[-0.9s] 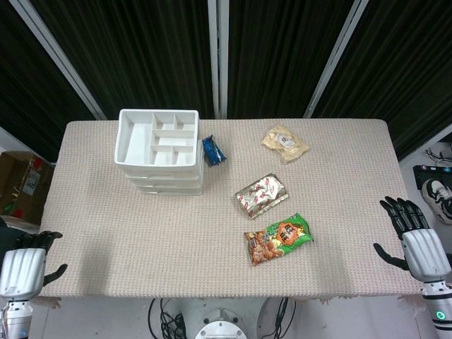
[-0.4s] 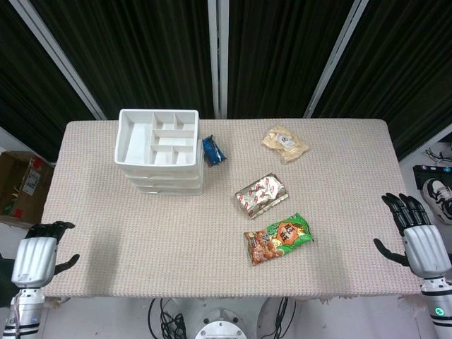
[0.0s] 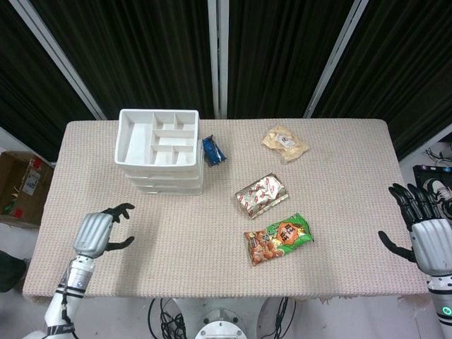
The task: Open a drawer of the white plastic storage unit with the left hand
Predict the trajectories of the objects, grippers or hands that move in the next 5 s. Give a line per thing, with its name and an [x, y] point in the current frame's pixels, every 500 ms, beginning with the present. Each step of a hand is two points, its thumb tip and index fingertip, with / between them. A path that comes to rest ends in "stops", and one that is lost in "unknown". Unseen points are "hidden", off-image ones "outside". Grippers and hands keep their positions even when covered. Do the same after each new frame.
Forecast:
clear plastic drawer: [166, 179] [166, 179] [166, 179] [166, 179] [166, 180] [166, 184] [166, 186] [166, 186] [166, 186] [166, 195] [165, 203]
small white die: hidden hidden hidden hidden hidden hidden hidden hidden hidden [162, 194] [162, 203]
left robot hand: [133, 238]/[133, 207] [171, 219]/[164, 189] [169, 214]/[166, 187] [171, 207]/[169, 184] [174, 203]/[175, 185] [174, 208]/[175, 192] [168, 214]/[172, 198] [160, 214]/[166, 194] [159, 212]/[167, 193] [161, 221]/[169, 209] [160, 232]/[169, 222]
right robot hand: [380, 232]/[389, 189] [379, 233]/[388, 189] [377, 234]/[386, 189] [380, 235]/[390, 190] [382, 235]/[391, 191] [382, 236]/[391, 191] [382, 236]/[391, 191] [383, 236]/[394, 192] [385, 236]/[396, 192] stops

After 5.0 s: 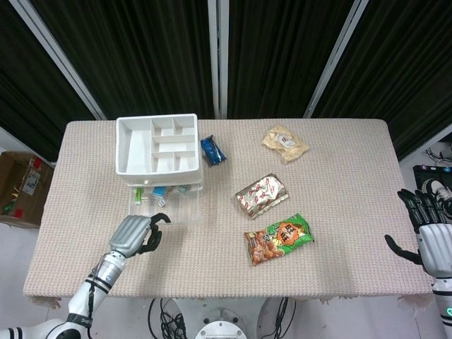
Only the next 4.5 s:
small white die: [162, 203] [163, 203] [163, 203] hidden hidden hidden hidden hidden [212, 252] [212, 252]
left robot hand: [160, 232]/[169, 222] [160, 239]/[174, 214] [157, 220]/[173, 195] [159, 213]/[176, 193] [160, 210]/[174, 194] [162, 208]/[174, 194] [168, 208]/[179, 193] [211, 245]/[219, 240] [214, 248]/[228, 240] [107, 234]/[107, 205]

